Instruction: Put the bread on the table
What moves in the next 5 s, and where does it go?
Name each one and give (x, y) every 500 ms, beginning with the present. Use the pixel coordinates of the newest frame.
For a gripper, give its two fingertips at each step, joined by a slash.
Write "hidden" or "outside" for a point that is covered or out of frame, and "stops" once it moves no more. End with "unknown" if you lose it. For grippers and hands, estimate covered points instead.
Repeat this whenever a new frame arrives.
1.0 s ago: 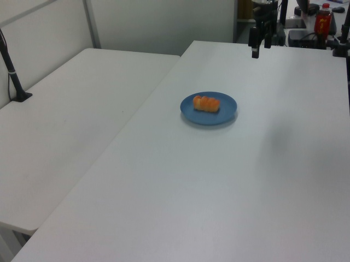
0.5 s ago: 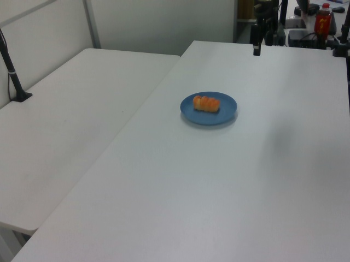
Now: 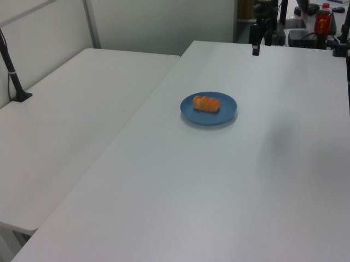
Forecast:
golden bread roll: (206, 104) (206, 104) (206, 104) (206, 104) (206, 105) (205, 104) (202, 94) (204, 73) (205, 76) (189, 117) (184, 149)
gripper: (267, 46)/(256, 55) (248, 58)/(236, 67) (225, 66)/(213, 75) (214, 86)/(202, 95) (211, 100)/(201, 109) (206, 106)/(203, 109) (203, 99)/(201, 100) (206, 72)/(204, 73) (206, 73)/(205, 74) (193, 114)/(192, 116) (183, 153)/(182, 155)

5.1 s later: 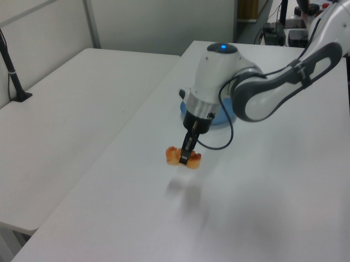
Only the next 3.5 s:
golden bread roll: (183, 158) (183, 172) (183, 175) stops
gripper: (183, 160)/(182, 162) (183, 174)/(182, 177) (185, 171)/(181, 181) (186, 171)/(182, 183) (187, 171)/(181, 184) (182, 157)/(174, 170) (202, 105)/(191, 117) (259, 44)/(247, 53)

